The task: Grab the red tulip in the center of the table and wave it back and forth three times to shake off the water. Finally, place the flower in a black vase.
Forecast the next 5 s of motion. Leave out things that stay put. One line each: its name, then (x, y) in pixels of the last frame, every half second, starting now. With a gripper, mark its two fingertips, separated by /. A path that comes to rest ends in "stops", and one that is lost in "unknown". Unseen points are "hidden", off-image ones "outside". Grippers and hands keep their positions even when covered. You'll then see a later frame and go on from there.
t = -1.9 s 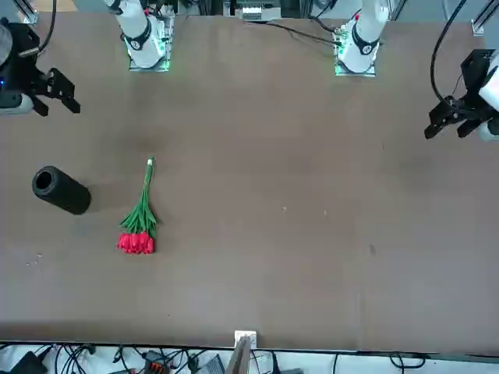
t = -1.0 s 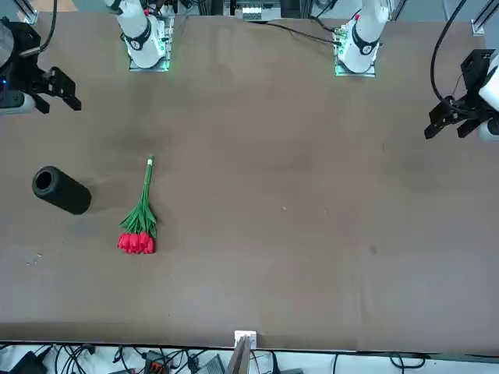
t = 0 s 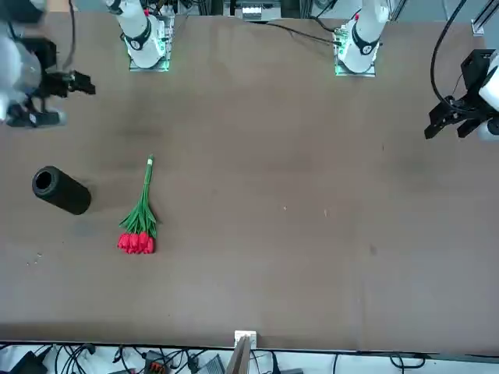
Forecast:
red tulip bouquet: (139, 217) (139, 217) (139, 217) (139, 217) (139, 217) (138, 217) (138, 217) (137, 217) (107, 223) (59, 222) (26, 217)
left gripper: (86, 86)/(94, 92) (114, 137)/(121, 133) (130, 169)/(138, 162) (134, 182)/(144, 178) (139, 196)/(150, 195) (140, 196)/(150, 197) (141, 197)/(150, 198) (141, 198)/(149, 199) (118, 202)/(126, 204) (76, 199)/(84, 205) (47, 195)/(54, 203)

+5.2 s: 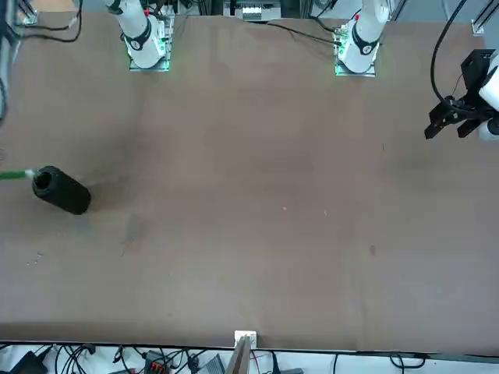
red tulip bouquet: hidden hidden hidden (33, 161) (33, 161) hidden hidden hidden (31, 133) (47, 120) hidden
left gripper: outside outside outside (76, 143)/(70, 158) (76, 143)/(70, 158) outside outside outside (69, 115)/(67, 131) (73, 108)/(69, 124) (6, 114)/(8, 130)

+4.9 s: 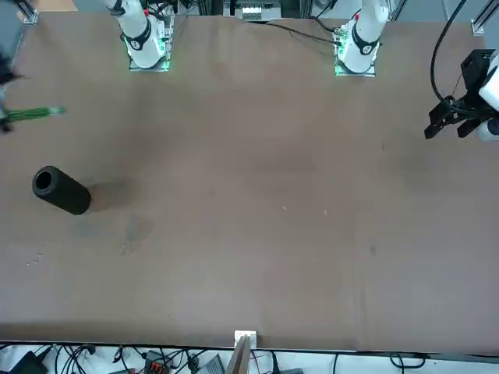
red tulip bouquet: hidden hidden hidden (55, 116) (21, 121) hidden hidden hidden hidden hidden hidden
left gripper: (6, 114)/(8, 130) outside outside (113, 104)/(102, 121) (71, 109)/(64, 124) outside outside outside (14, 173)/(11, 185) (20, 171)/(17, 183) (33, 166)/(29, 178)

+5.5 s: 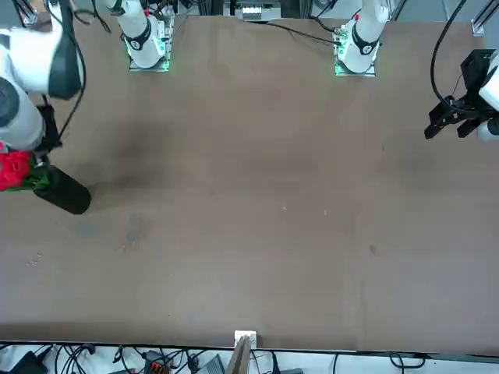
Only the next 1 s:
left gripper: (45, 162)/(41, 173) (77, 148)/(69, 156) (78, 135)/(73, 141)

